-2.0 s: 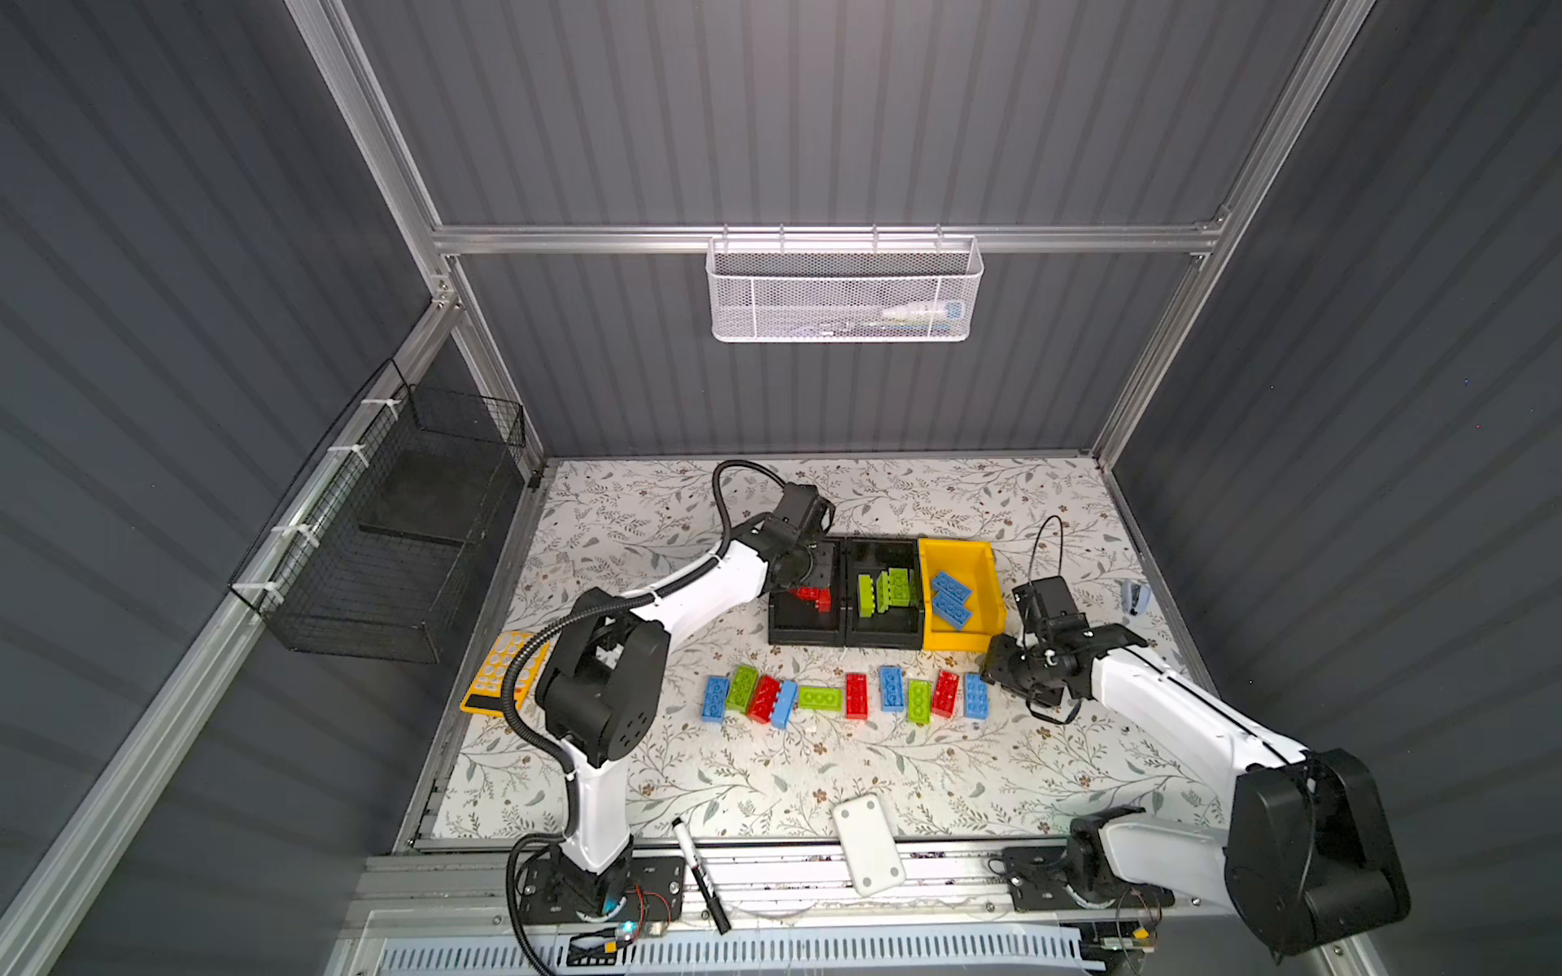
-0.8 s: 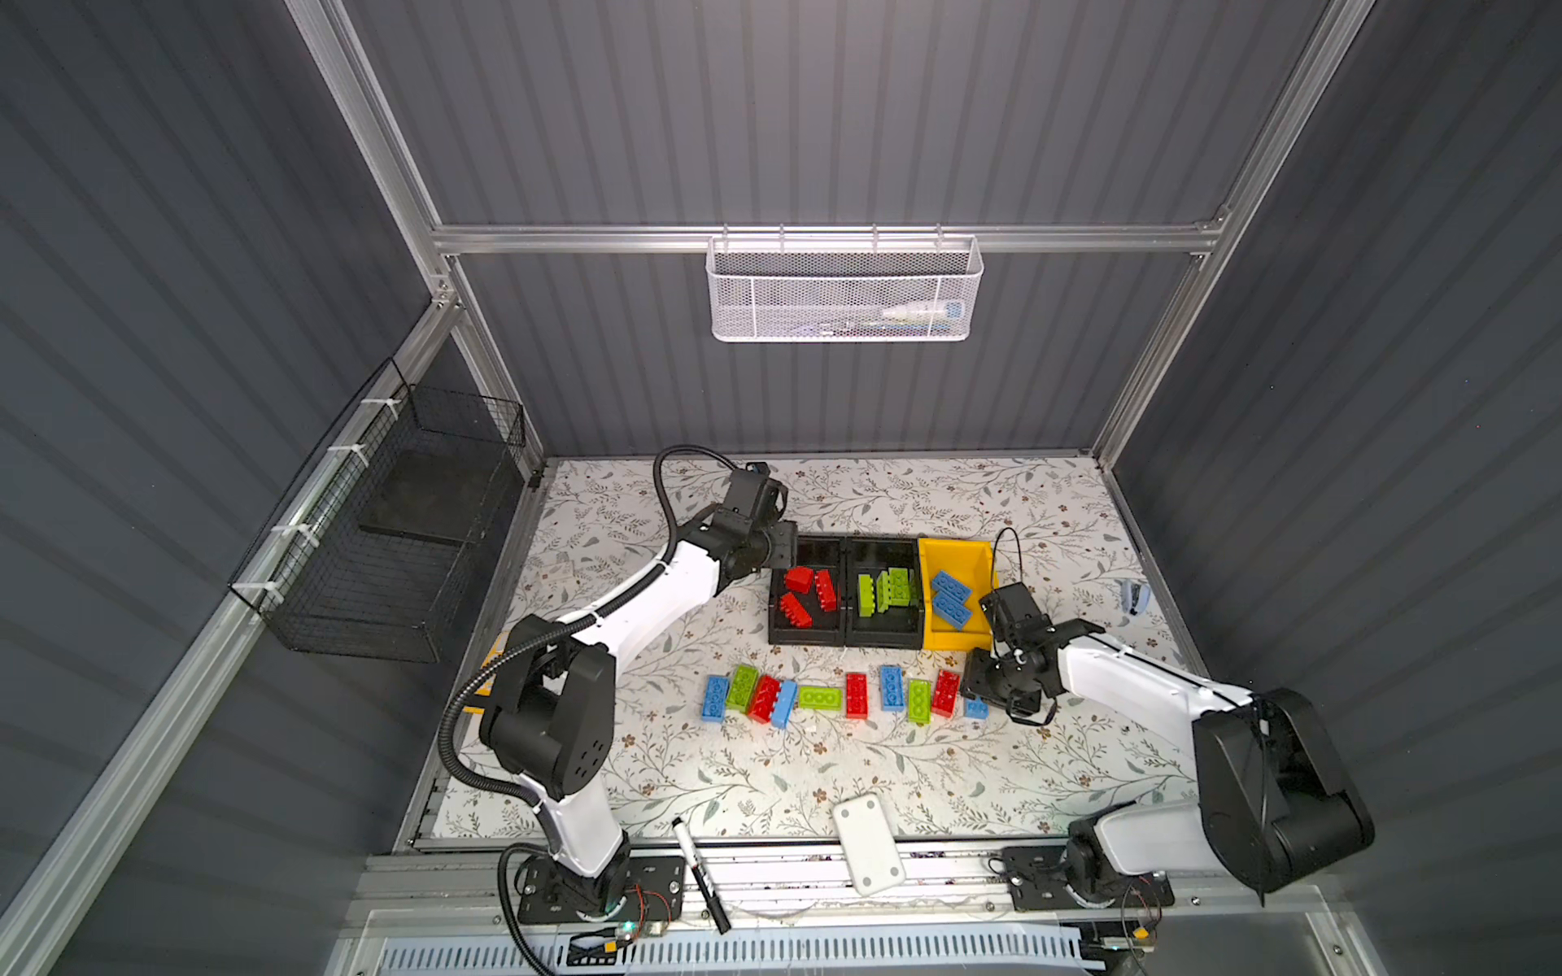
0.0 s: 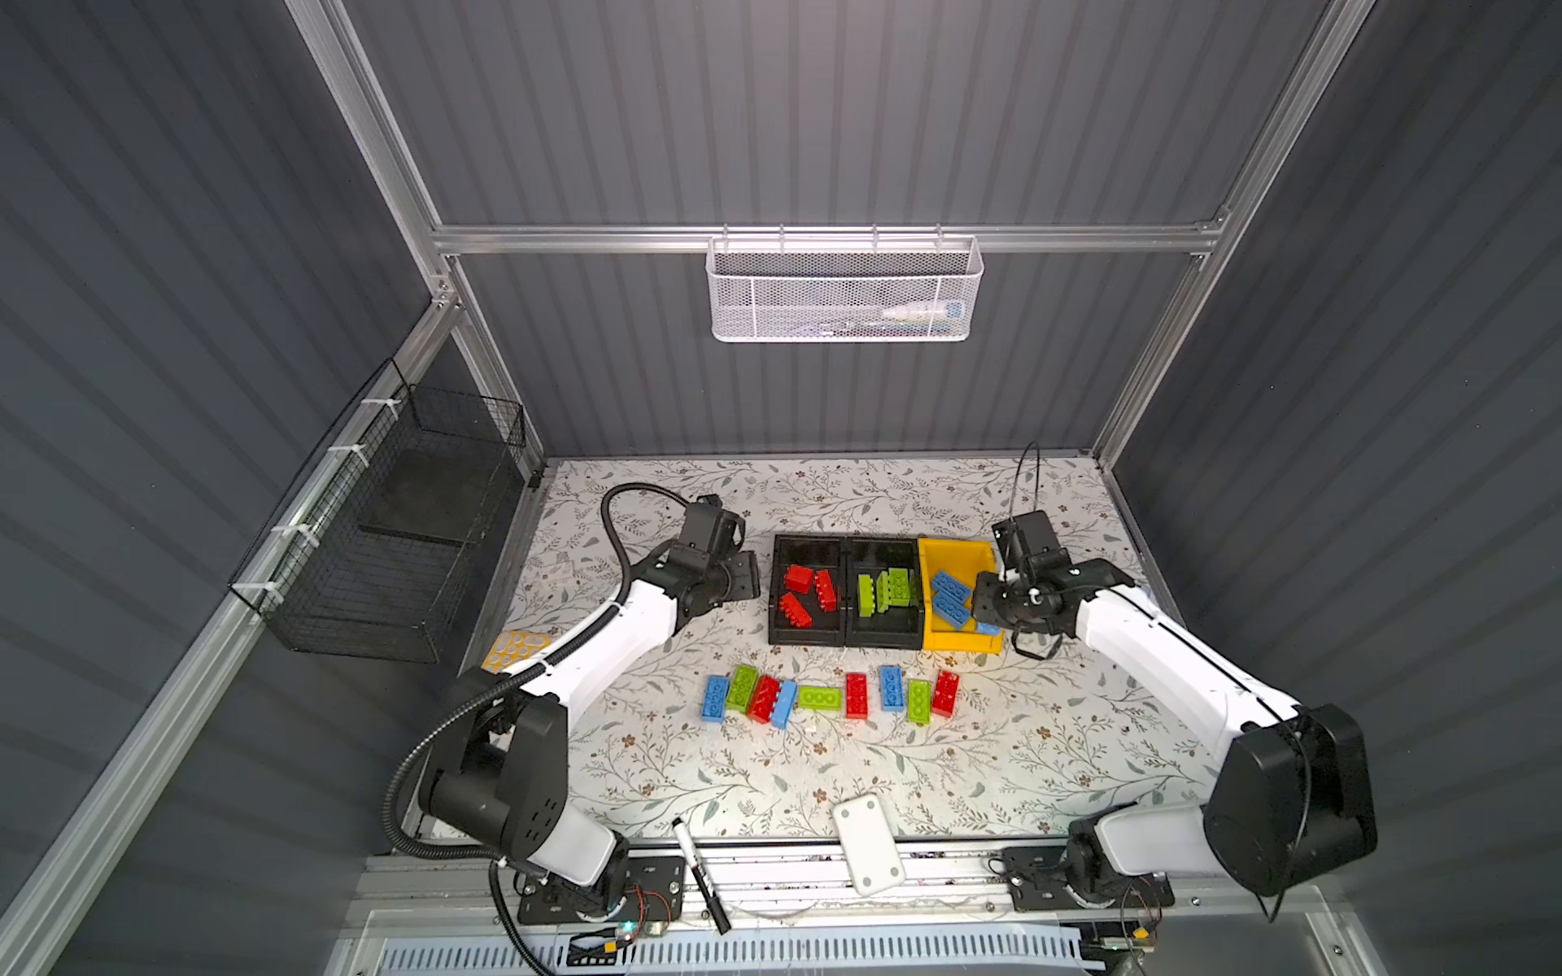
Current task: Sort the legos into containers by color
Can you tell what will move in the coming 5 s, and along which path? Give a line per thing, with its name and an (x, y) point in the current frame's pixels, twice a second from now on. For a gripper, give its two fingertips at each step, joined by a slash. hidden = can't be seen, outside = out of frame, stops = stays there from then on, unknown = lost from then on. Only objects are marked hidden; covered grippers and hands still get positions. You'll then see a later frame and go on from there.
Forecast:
blue lego brick: (713, 698) (713, 698) (713, 698) (713, 698) (708, 700) (702, 698) (713, 628) hidden hidden (949, 583) (947, 592)
left gripper: (732, 603)/(759, 595) (720, 651)/(747, 642) (706, 690)/(735, 681) (701, 702)/(732, 697) (698, 705)/(725, 702) (692, 703)/(719, 701) (703, 635)/(728, 630) (802, 579)/(826, 578) (904, 564)/(928, 562) (938, 577)/(962, 573) (926, 567)/(955, 562)
right gripper: (974, 617)/(998, 622) (959, 590)/(984, 593) (950, 579)/(981, 584) (954, 576)/(983, 583) (954, 583)/(984, 588) (956, 585)/(985, 590) (968, 596)/(995, 603) (980, 638)/(1005, 650) (983, 667)/(1008, 681) (986, 671)/(1010, 685) (961, 680)/(985, 692)

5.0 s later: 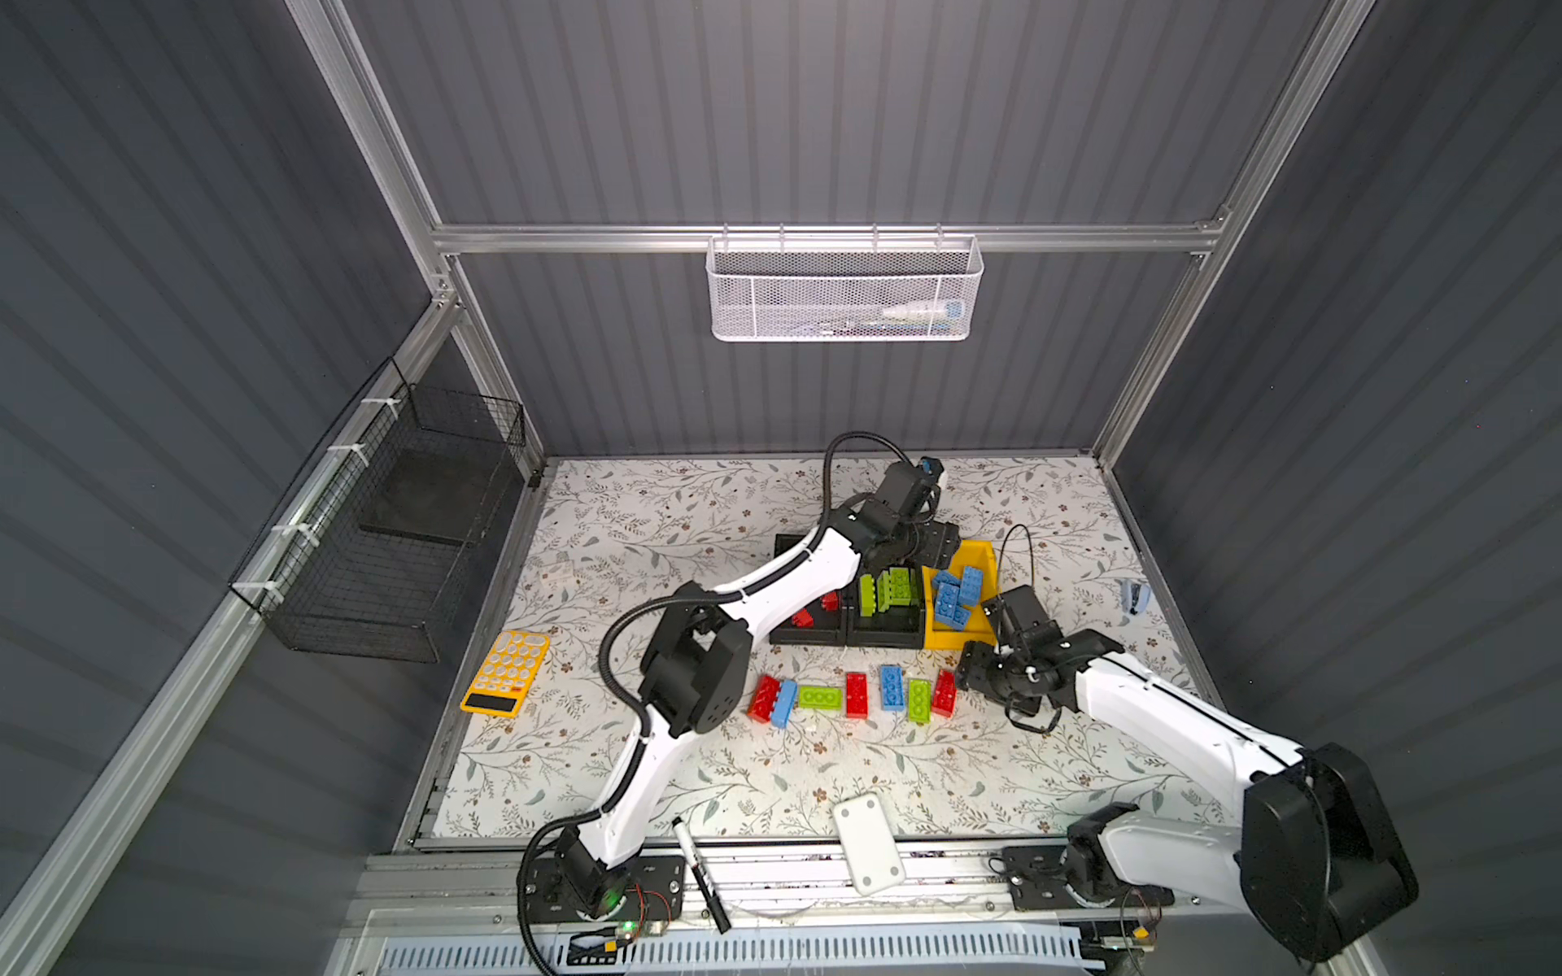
red lego brick: (945, 693) (945, 695) (949, 676) (905, 595) (850, 594) (803, 593) stops
green lego brick: hidden (727, 686) (727, 686) (727, 686) (727, 686) (727, 686) (728, 687) (729, 692) (730, 681) (744, 634) hidden
left gripper: (925, 566)/(954, 561) (820, 539)/(849, 534) (803, 551)/(832, 547) (742, 595)/(769, 590) (718, 646)/(744, 636) (705, 678)/(735, 666) (720, 697)/(751, 686) (722, 701)/(747, 694) (725, 686)/(749, 679) (737, 639)/(761, 632) (796, 583)/(818, 581)
right gripper: (959, 681)/(984, 693) (932, 695)/(957, 700) (937, 676)/(962, 681) (896, 598)/(918, 603) (836, 589)/(860, 592) (801, 578)/(832, 583) (856, 566)/(885, 571) (908, 566)/(935, 576) (931, 583)/(957, 593) (947, 620)/(974, 632) (954, 659)/(979, 673)

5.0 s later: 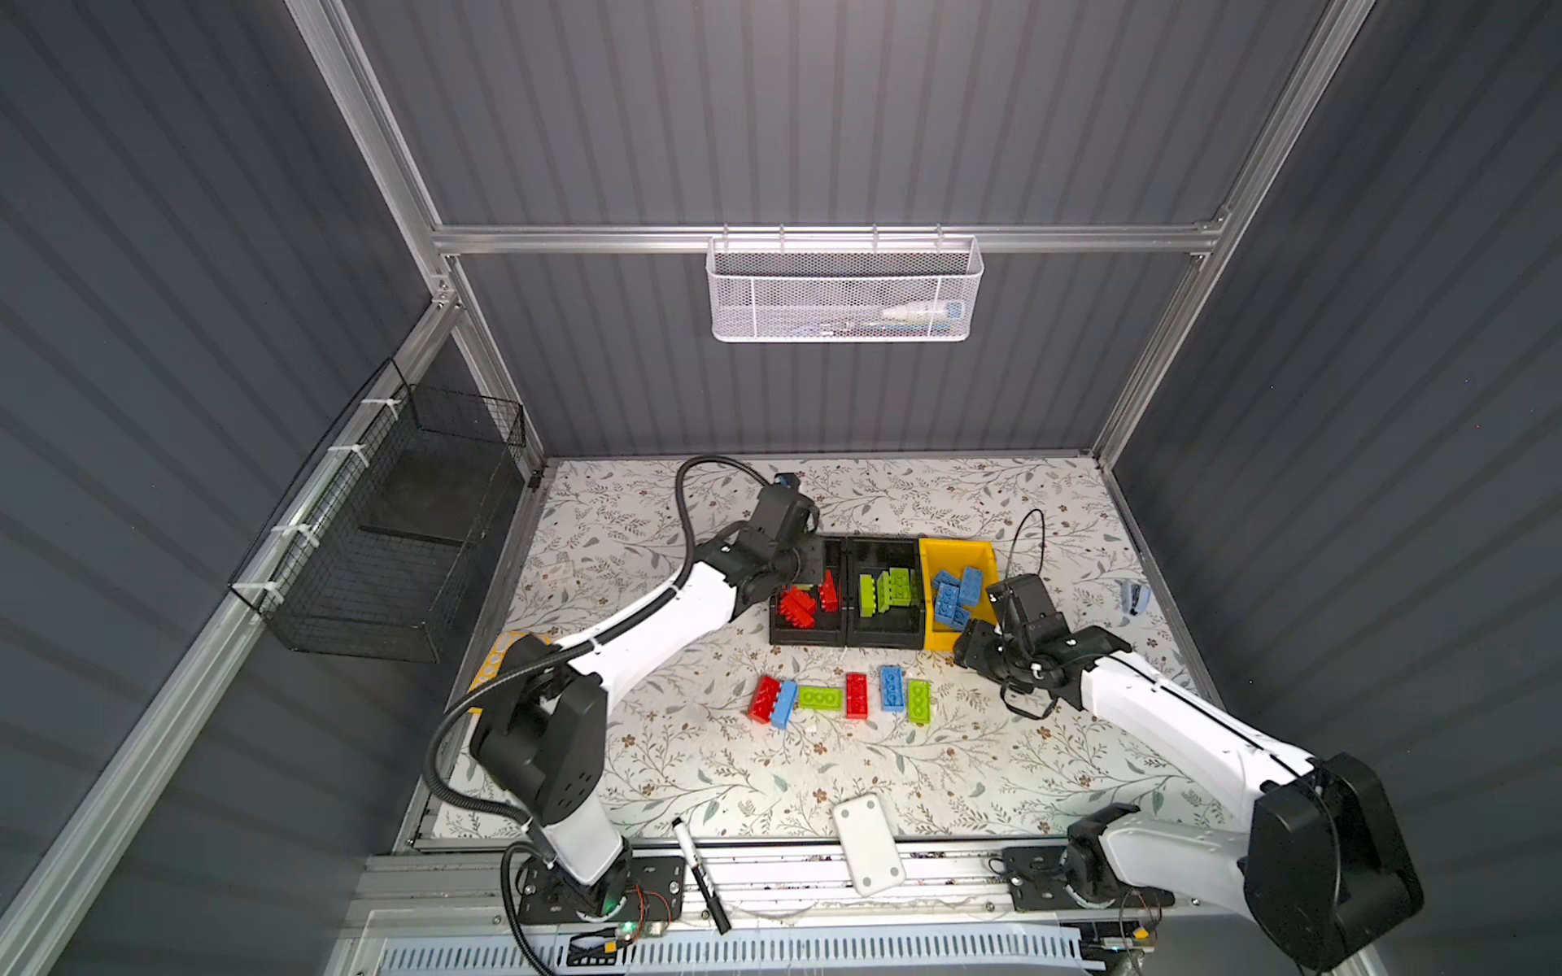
green lego brick: (918, 700) (918, 700) (918, 700) (918, 701) (921, 703) (925, 701) (937, 694) (926, 623) (938, 588) (897, 599) (876, 616)
left gripper: (796, 583)/(818, 581) (874, 578)/(896, 578) (862, 573)/(891, 573) (827, 564)/(856, 562) (786, 566)/(813, 564) (783, 570)/(810, 567) (771, 587)/(798, 585) (749, 624)/(776, 619) (740, 648)/(767, 643) (739, 673)/(766, 668) (743, 708)/(770, 701)
right gripper: (954, 659)/(979, 673) (947, 671)/(971, 686) (924, 679)/(949, 691) (908, 688)/(935, 696) (908, 696)/(935, 701) (912, 696)/(937, 701) (923, 689)/(949, 694) (915, 622)/(938, 627) (928, 584)/(950, 589) (893, 580)/(921, 585) (895, 575)/(925, 580)

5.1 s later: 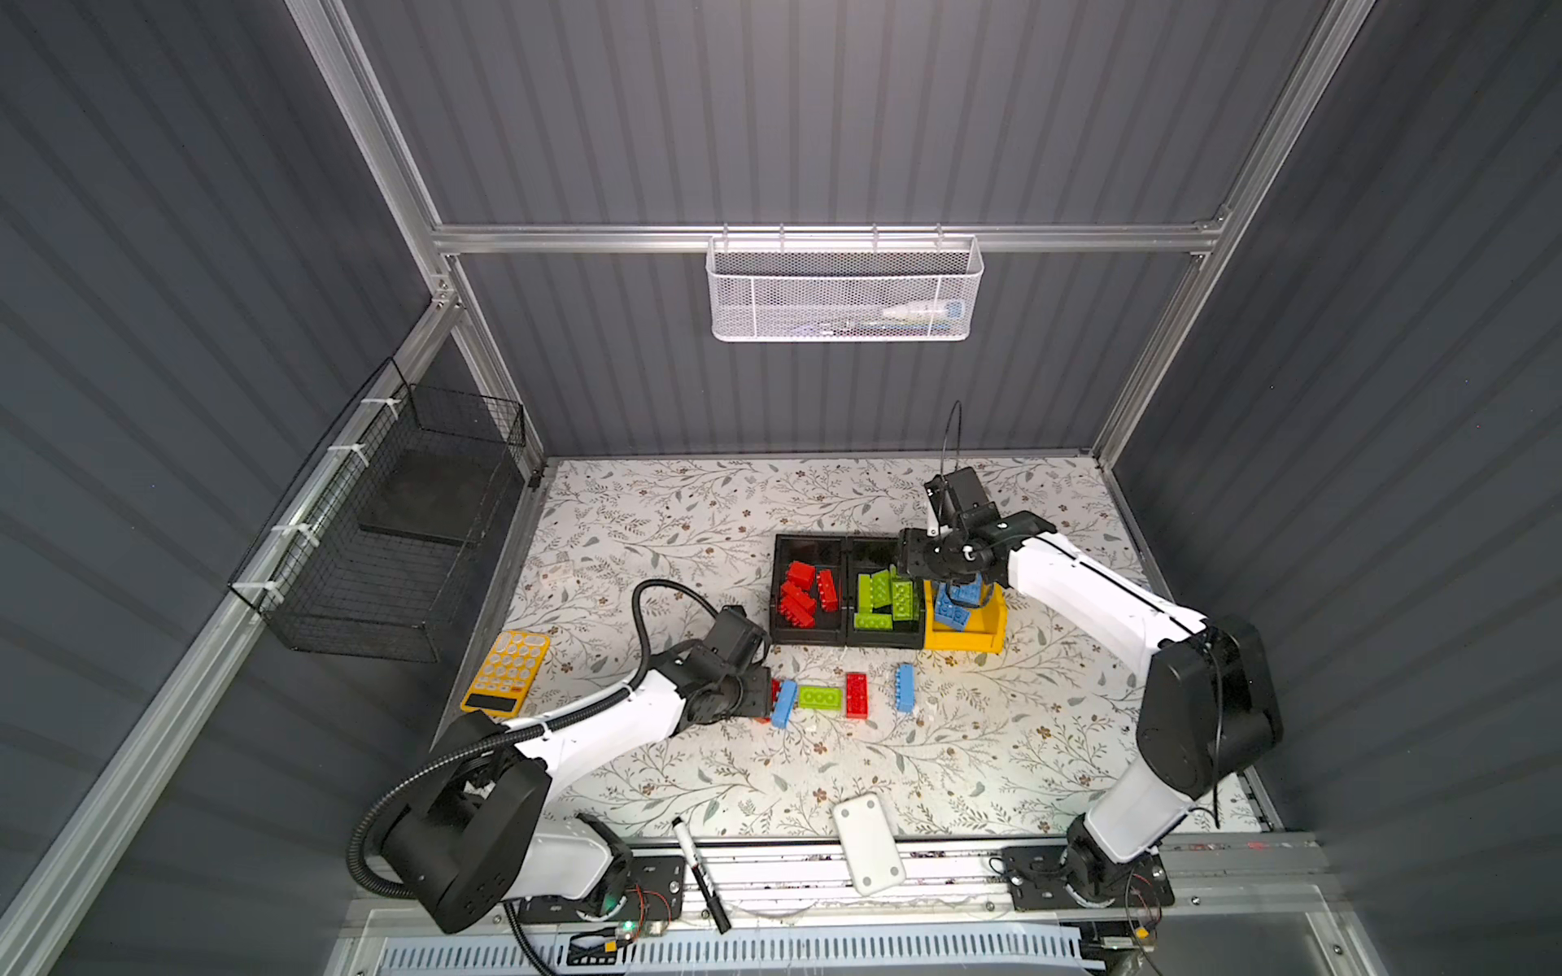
red lego brick: (764, 698) hidden hidden hidden hidden (813, 573) stops
blue lego brick: (905, 688) (905, 688) (905, 688) (905, 688) (905, 688) (905, 688) (905, 688) (909, 683) (934, 642) (969, 588) (964, 577)
left gripper: (744, 715)/(771, 708) (752, 712)/(774, 705) (752, 703)/(774, 698) (774, 639)/(796, 635) (798, 591)/(821, 589) (796, 583)/(825, 581) (771, 581)/(801, 578) (756, 602)/(783, 597) (743, 623)/(770, 618) (744, 657)/(772, 652) (757, 690)/(786, 686)
right gripper: (898, 573)/(928, 578) (908, 588)/(937, 593) (923, 598)/(952, 605) (929, 633)/(956, 641) (923, 666)/(949, 675) (898, 676)/(925, 683) (888, 681)/(918, 686) (898, 676)/(922, 679) (924, 637)/(946, 642) (958, 582)/(981, 588) (952, 562)/(977, 571)

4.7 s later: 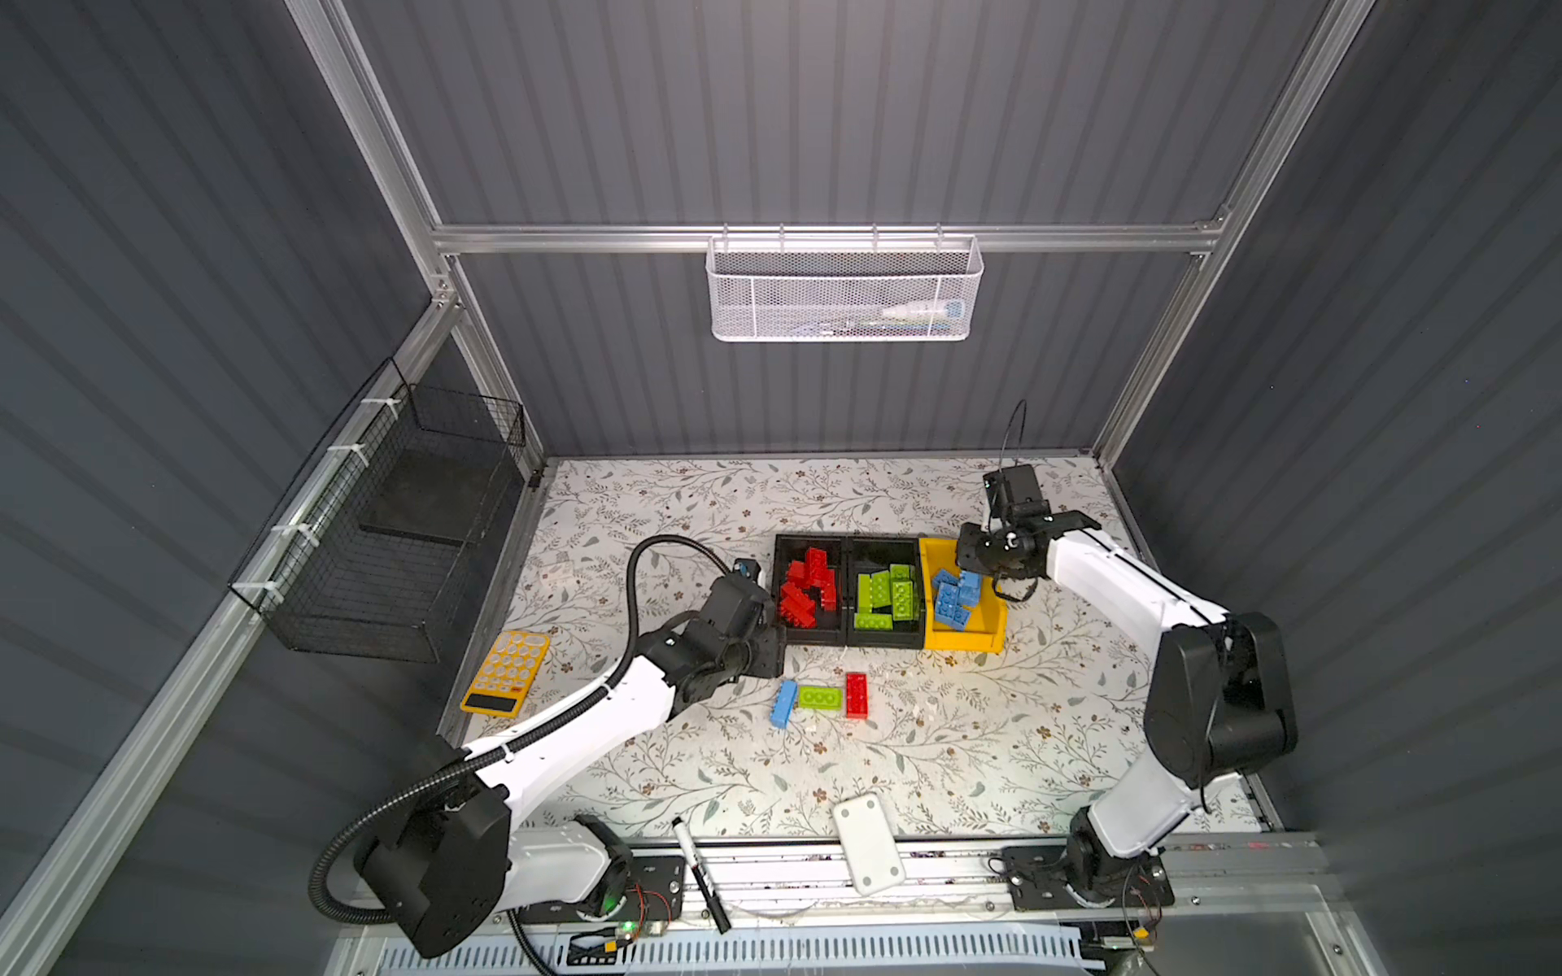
left gripper: (754, 678)/(783, 673) (759, 698)/(788, 695) (764, 716)/(794, 714) (767, 725)/(795, 726) (765, 722)/(792, 723) (770, 707)/(796, 708) (777, 699)/(803, 699) (779, 714)/(807, 709) (779, 716)/(806, 711) (764, 703)/(793, 700) (764, 701)/(792, 699)
right gripper: (957, 566)/(981, 573) (949, 560)/(975, 569) (948, 552)/(975, 562) (957, 550)/(984, 560) (965, 561)/(991, 571) (972, 577)/(998, 587) (974, 591)/(1000, 601) stops

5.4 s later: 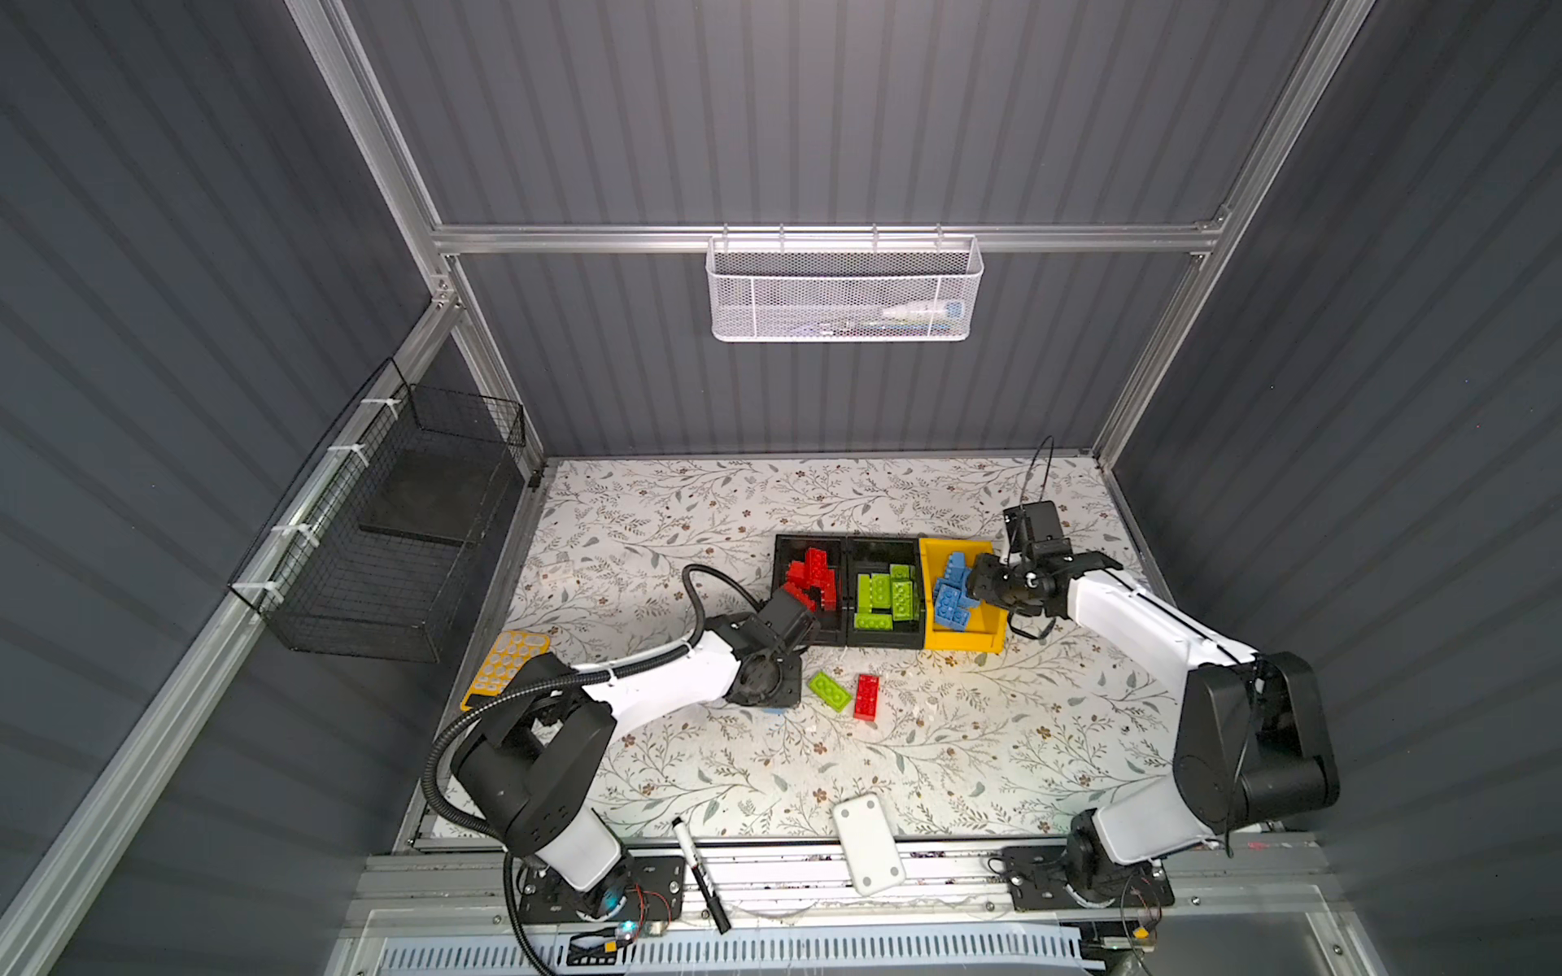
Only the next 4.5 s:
blue lego brick: (774, 695) hidden hidden (958, 582) (962, 578) (962, 578) (962, 578) (962, 578) (962, 578) hidden
red lego brick: (866, 698) (866, 698) (866, 698) (866, 698) (866, 698) (866, 698) (868, 700) (873, 686) (862, 644) (827, 599)
left gripper: (769, 705)/(796, 703) (835, 620)/(859, 618) (909, 580)/(933, 580) (935, 583)/(961, 581) (869, 580)/(898, 575) (776, 596)/(806, 591) (739, 608)/(767, 604) (738, 617)/(765, 612) (738, 628)/(764, 622) (735, 650)/(760, 638)
right gripper: (969, 593)/(996, 603) (987, 606)/(1013, 619) (995, 640)/(1020, 655) (986, 655)/(1010, 670) (935, 666)/(962, 678) (872, 680)/(902, 687) (850, 690)/(880, 692) (857, 677)/(884, 680) (846, 635)/(874, 637) (808, 588)/(837, 590)

